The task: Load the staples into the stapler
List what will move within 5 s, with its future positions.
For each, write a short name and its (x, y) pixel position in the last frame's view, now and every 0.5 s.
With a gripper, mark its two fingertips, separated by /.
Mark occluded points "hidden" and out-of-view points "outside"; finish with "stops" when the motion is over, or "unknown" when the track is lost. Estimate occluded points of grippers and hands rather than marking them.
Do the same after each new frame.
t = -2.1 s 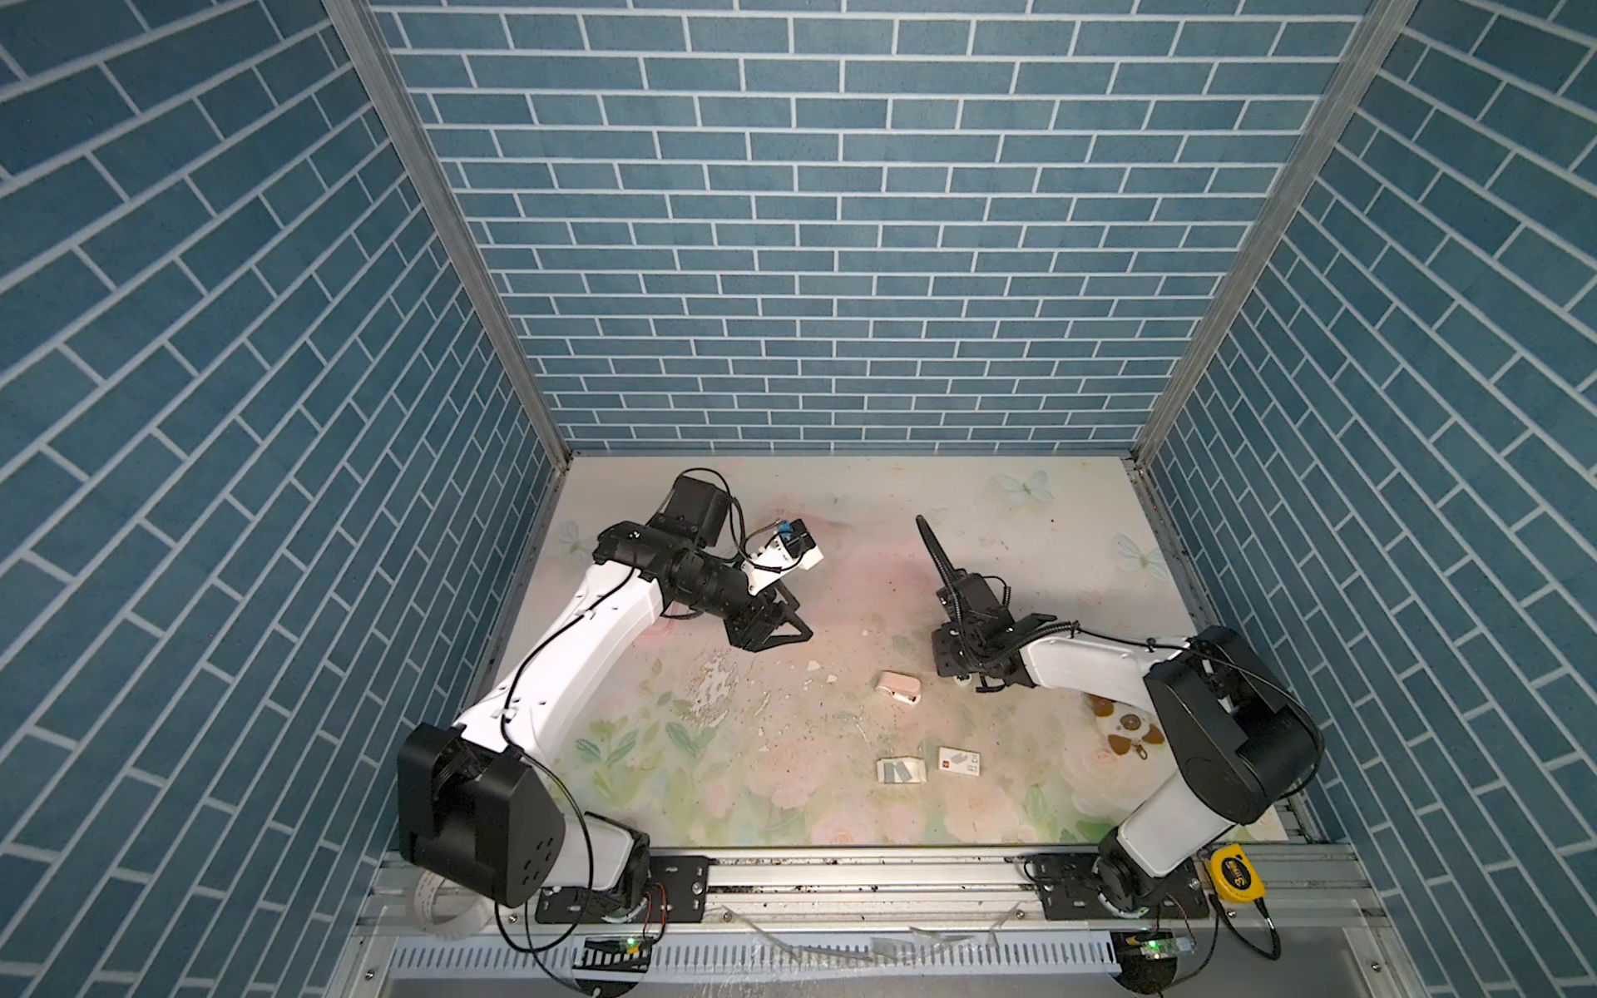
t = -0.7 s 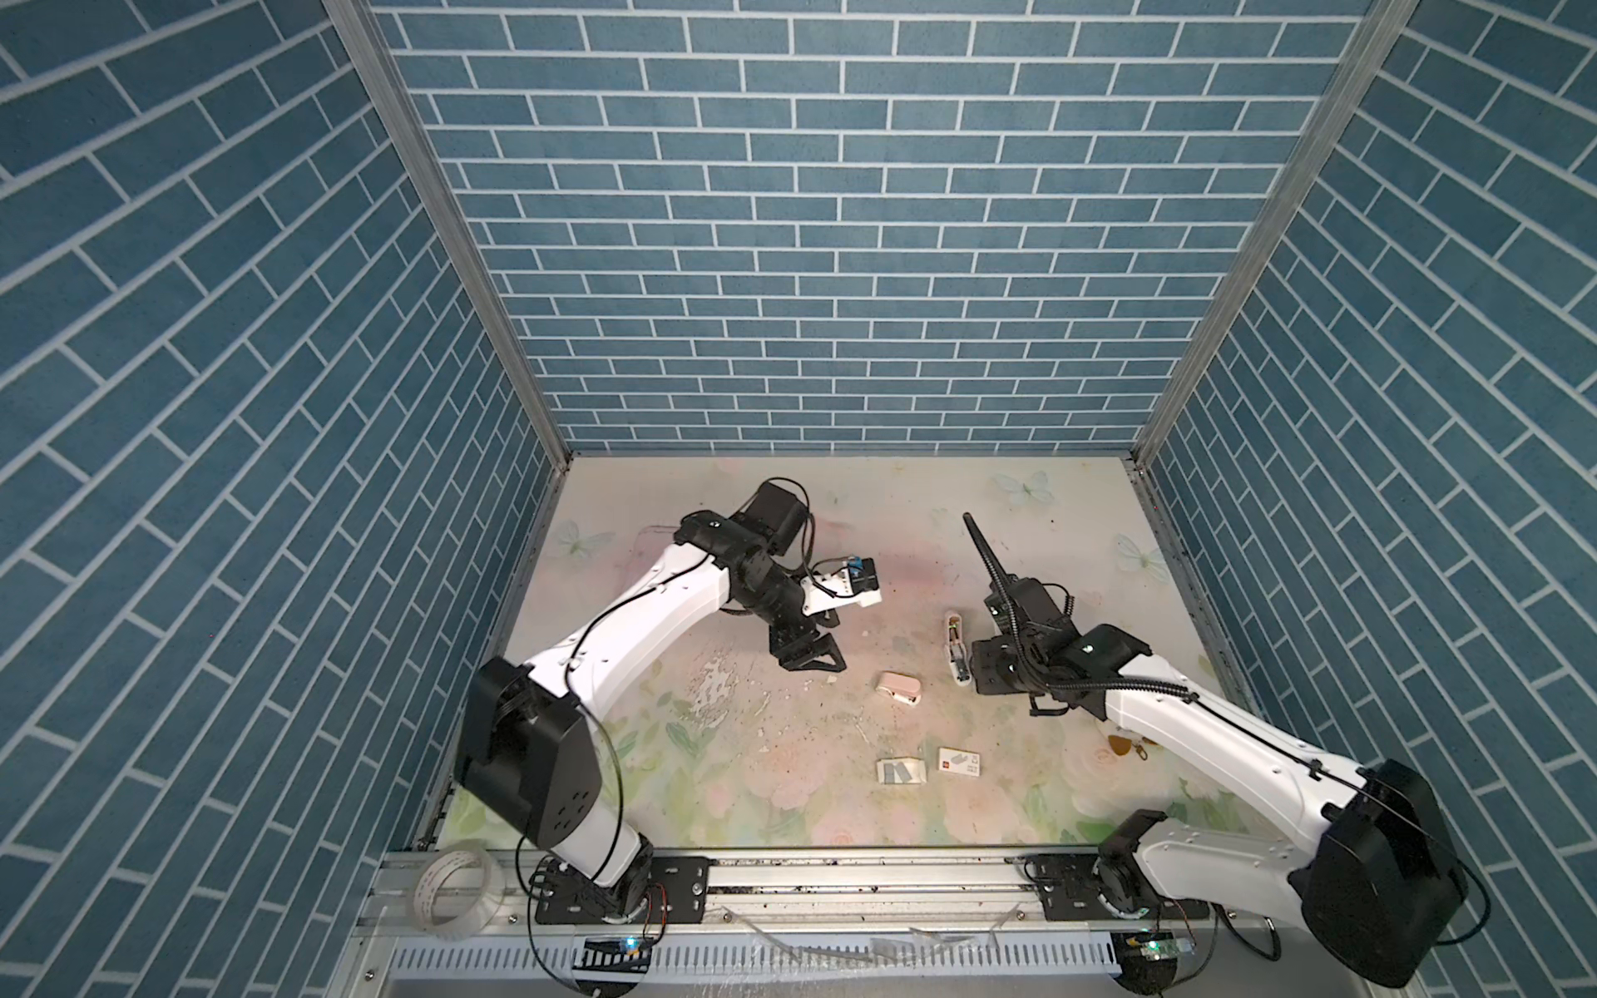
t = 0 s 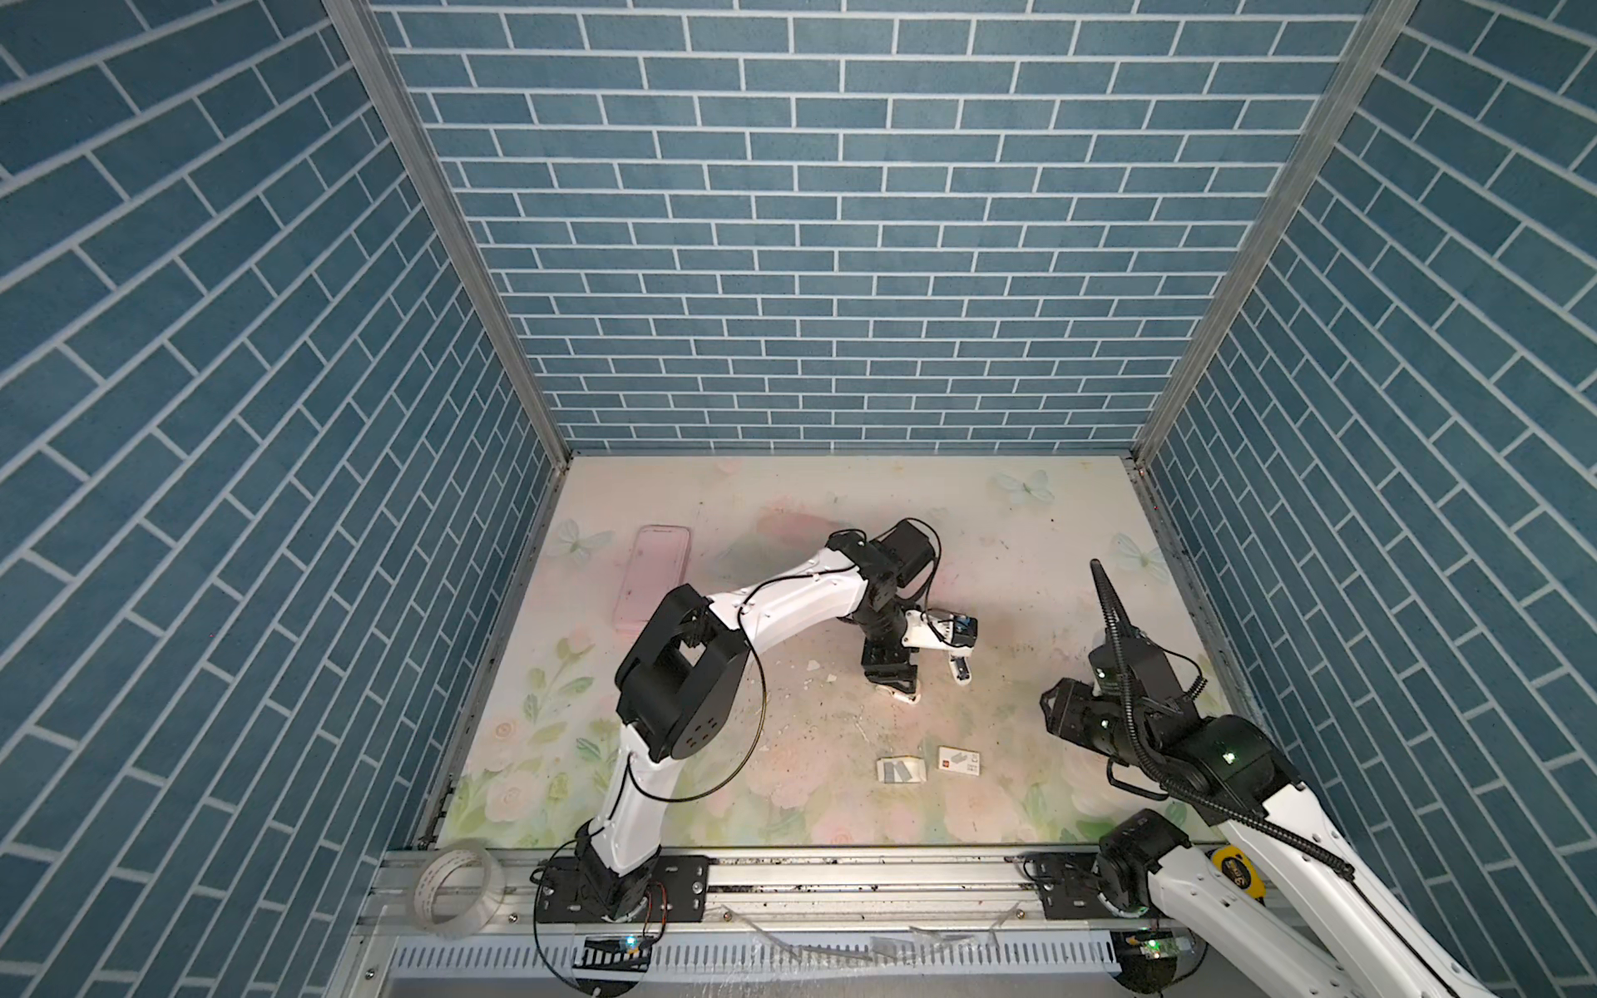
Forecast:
small pink stapler: (898, 686) (898, 686) (898, 686) (898, 686) (898, 686) (890, 684) (867, 681) (861, 683) (863, 681) (867, 675) (869, 664)
robot's left gripper: (915, 653)/(910, 691) (921, 666)/(915, 696) (915, 681)/(909, 707) (915, 684)/(911, 703) (915, 686)/(912, 699) (909, 676)/(906, 691) (887, 662)/(886, 678) (877, 667)/(877, 684) (881, 664)/(881, 681) (884, 655)/(886, 671) (903, 631)/(905, 647)
robot's right gripper: (1043, 699)/(1074, 711) (1033, 700)/(1064, 712) (1034, 702)/(1064, 714) (1034, 702)/(1062, 714) (1032, 702)/(1060, 713) (995, 698)/(1016, 706) (939, 677)/(952, 682) (893, 672)/(904, 675) (885, 679)/(894, 681) (882, 676)/(888, 678) (877, 669)/(882, 670)

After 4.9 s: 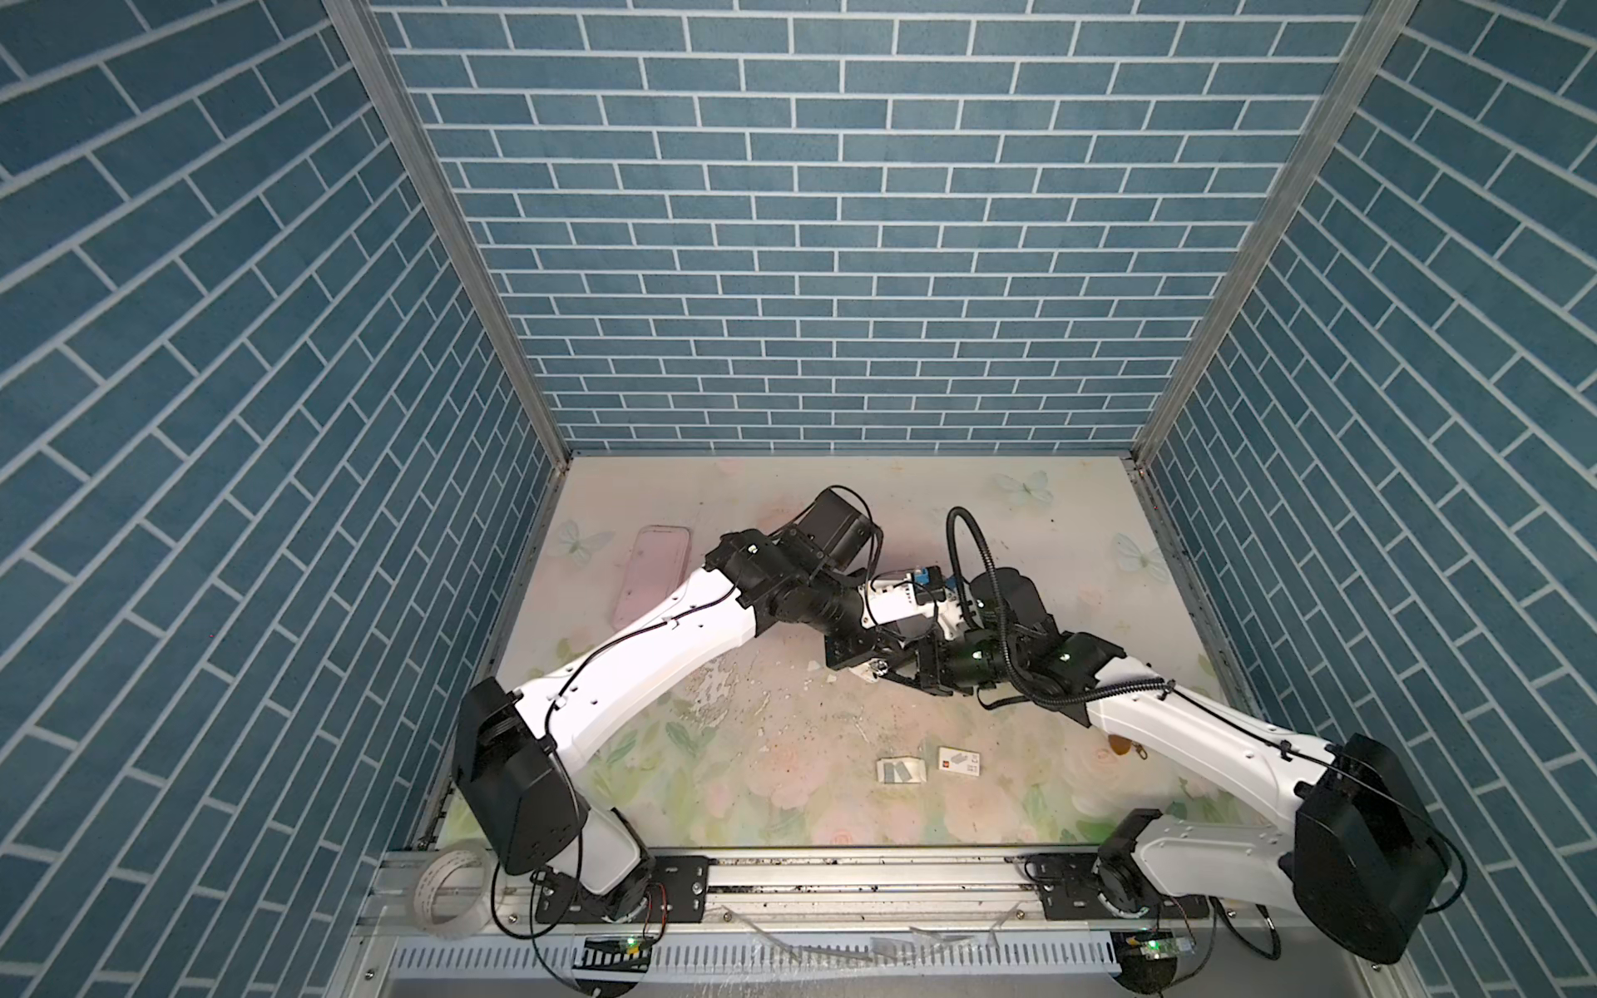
small pink stapler: (868, 666) (871, 659) (858, 663) (863, 669) (873, 669) (883, 669) (888, 664) (888, 665) (889, 667) (896, 660) (905, 650)
robot's left gripper: (897, 637)/(900, 653) (910, 625)/(913, 641) (888, 626)/(892, 640) (895, 633)/(898, 645) (904, 627)/(906, 636) (913, 626)/(914, 633) (919, 620)/(920, 626) (921, 619)/(921, 625) (921, 621)/(921, 627) (881, 583)/(888, 601) (782, 533)/(804, 555)
robot's right gripper: (878, 671)/(883, 673) (870, 660)/(874, 662) (900, 665)/(914, 669) (906, 682)/(920, 681) (893, 676)/(905, 672) (884, 666)/(893, 661) (879, 663)/(884, 658) (875, 660)/(879, 656) (875, 659)/(878, 655) (882, 661)/(888, 659) (886, 659)/(898, 659)

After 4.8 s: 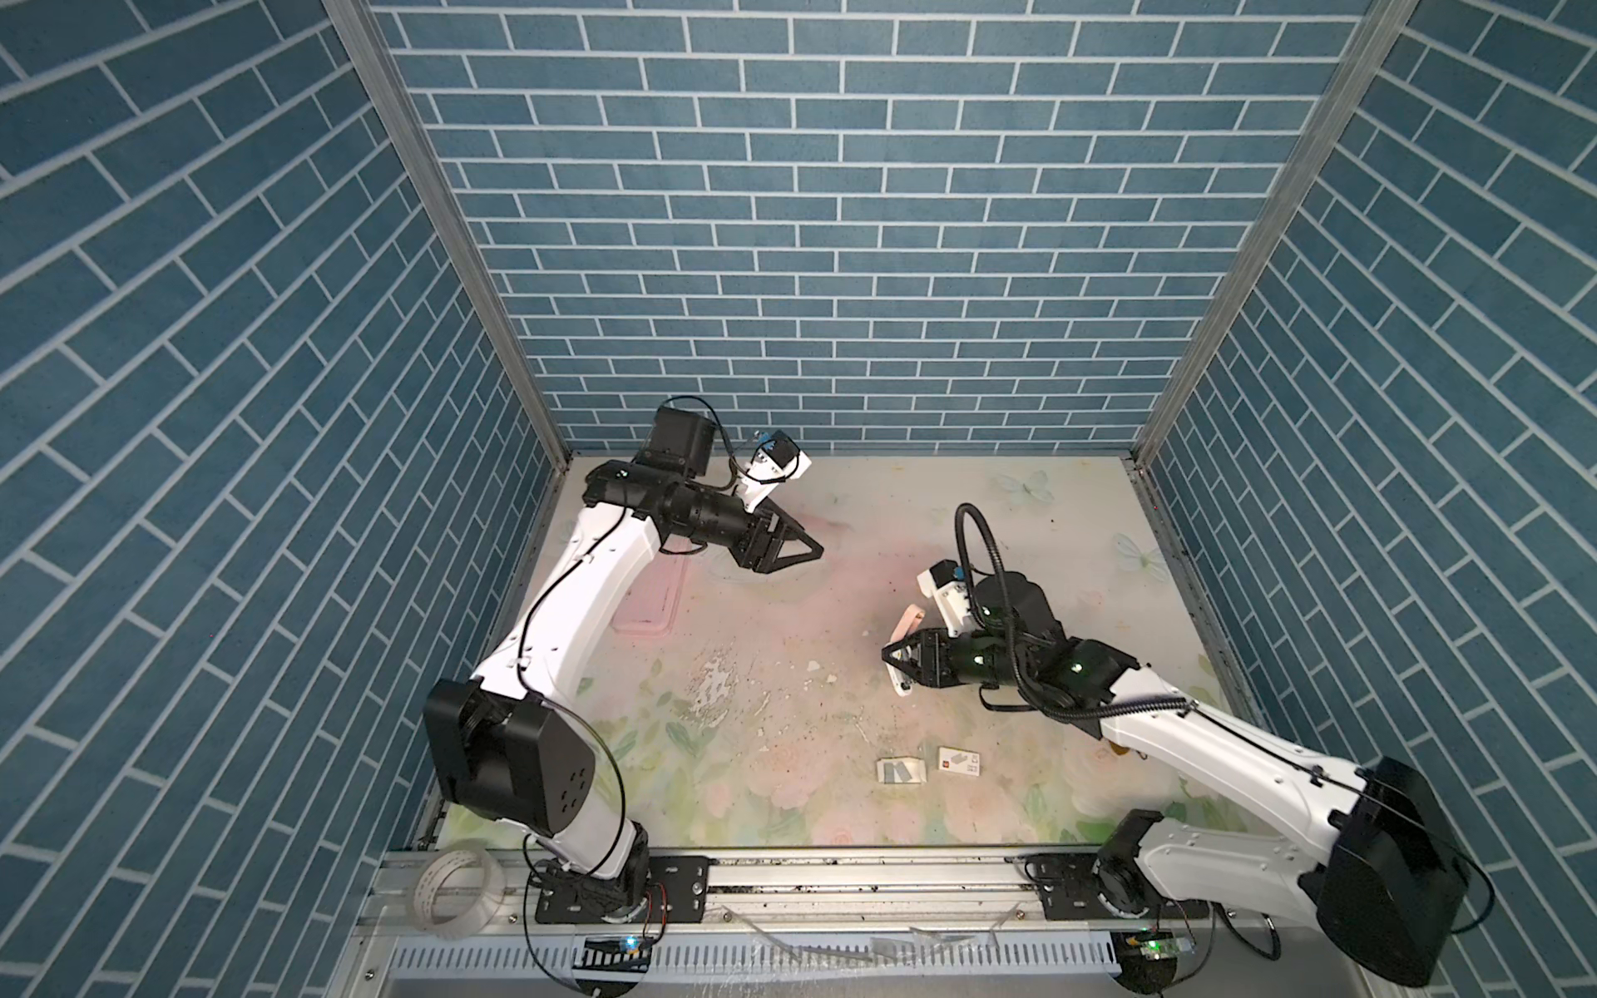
robot's left gripper: (803, 532)/(821, 552) (774, 534)/(798, 556) (774, 540)/(798, 561) stops
robot's right gripper: (885, 653)/(895, 652) (894, 664)/(908, 663) (893, 670)/(908, 668) (890, 672)/(904, 669) (885, 673)/(908, 668) (893, 672)/(916, 667) (906, 719)/(918, 714) (895, 764)/(907, 757) stops

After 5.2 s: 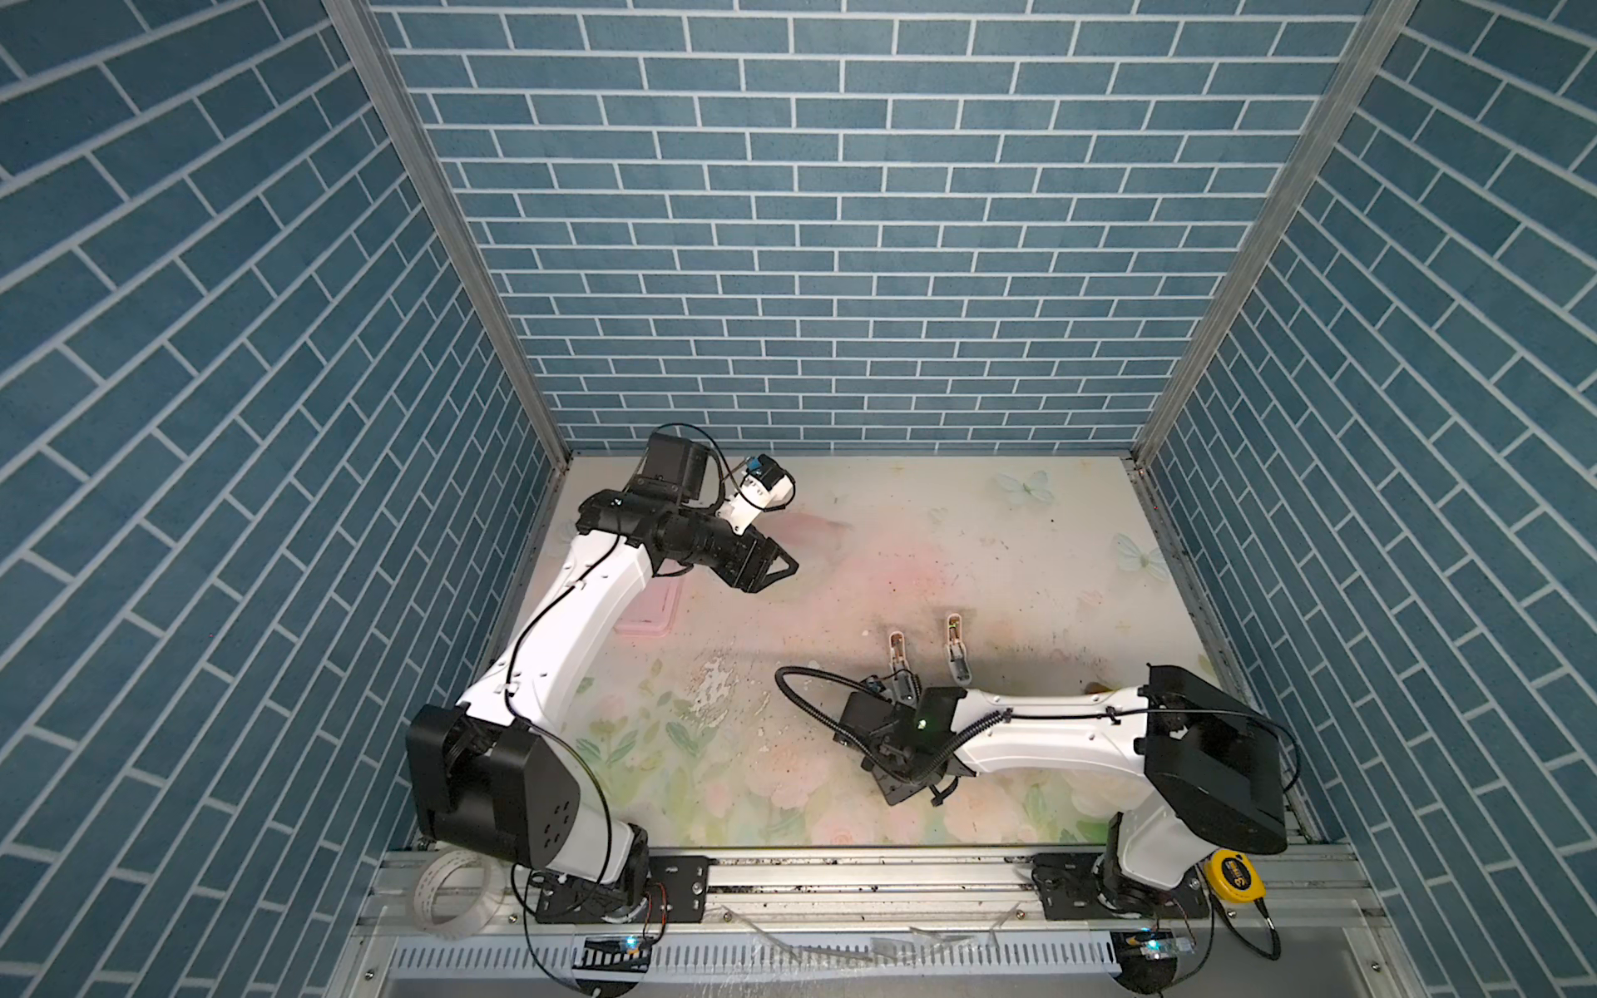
robot's left gripper: (767, 544)/(794, 567) (767, 548)/(795, 571) (767, 548)/(795, 570) (767, 550)/(795, 572) (767, 550)/(795, 572) (767, 559)/(794, 581) (748, 616)/(780, 630) (724, 628)/(759, 628) (768, 652)/(792, 659) (795, 683)/(818, 690) (824, 711)/(846, 719)
robot's right gripper: (895, 773)/(906, 766) (896, 772)/(906, 766) (897, 772)/(903, 768) (897, 771)/(903, 768) (901, 763)/(907, 759) (897, 759)/(903, 756) (885, 749)/(891, 747) (878, 732)/(884, 731) stops

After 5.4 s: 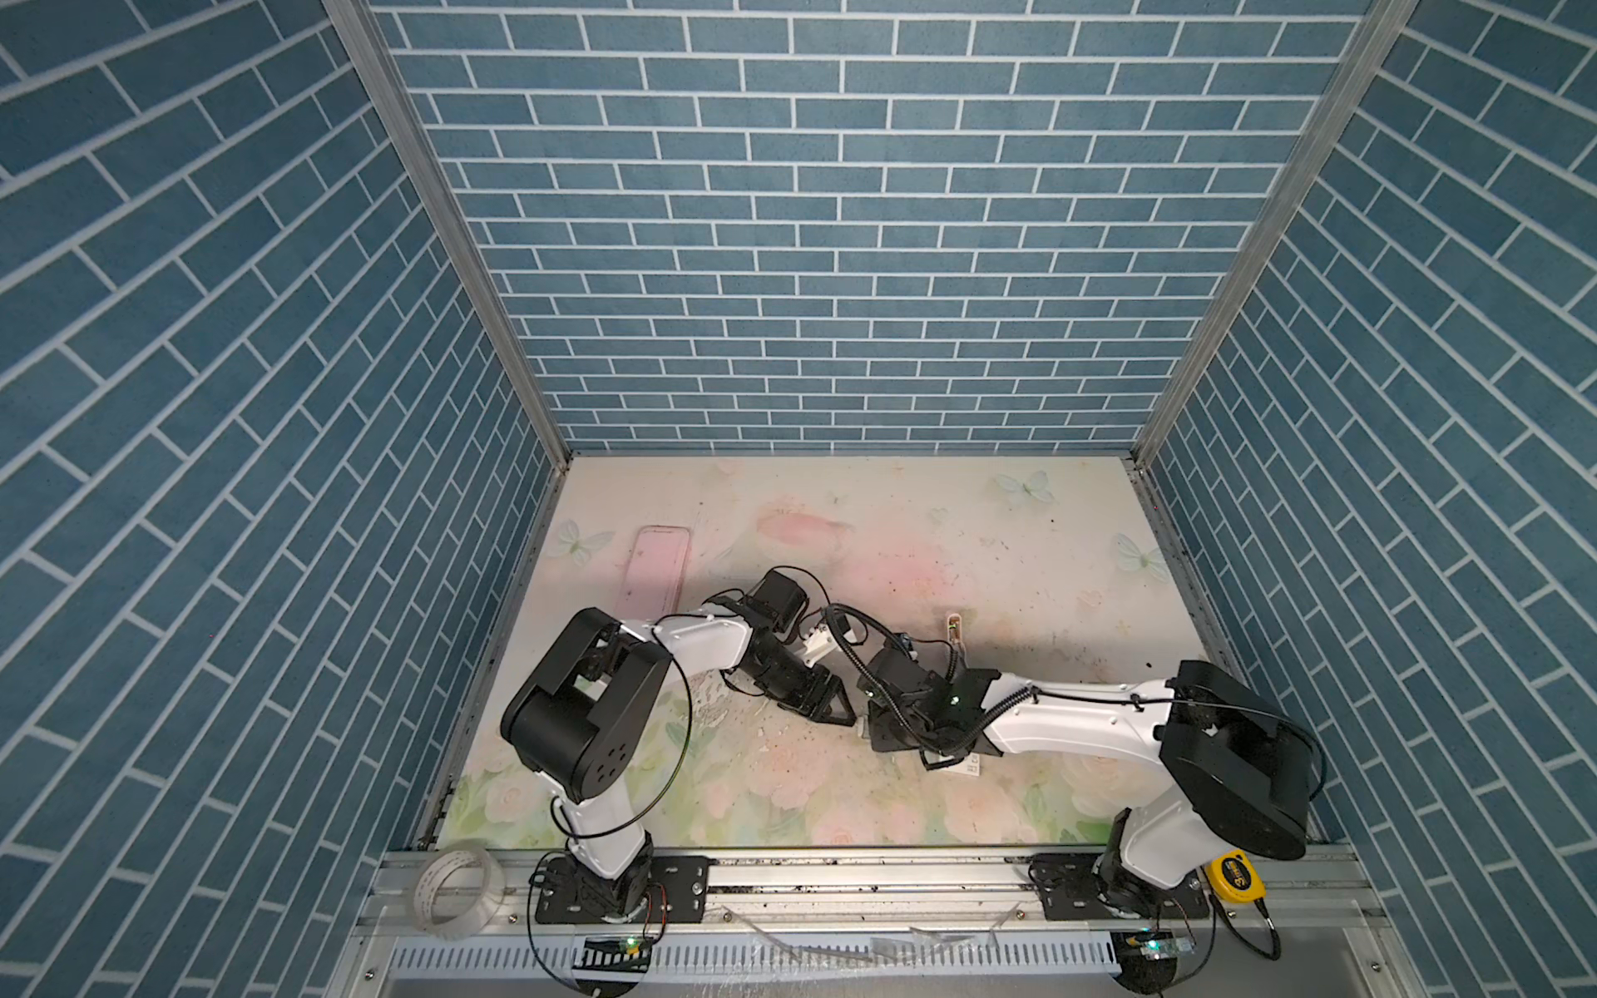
robot's left gripper: (830, 713)/(853, 722) (821, 694)/(844, 705) (790, 644)/(813, 662) (762, 600)/(788, 620) (757, 594)/(784, 616) stops
robot's right gripper: (879, 723)/(885, 723) (879, 713)/(885, 712) (883, 696)/(889, 696) (903, 660)/(909, 659) (915, 660)/(921, 659) (908, 657)/(913, 656) (902, 658)/(908, 657) (900, 664)/(906, 662) stops

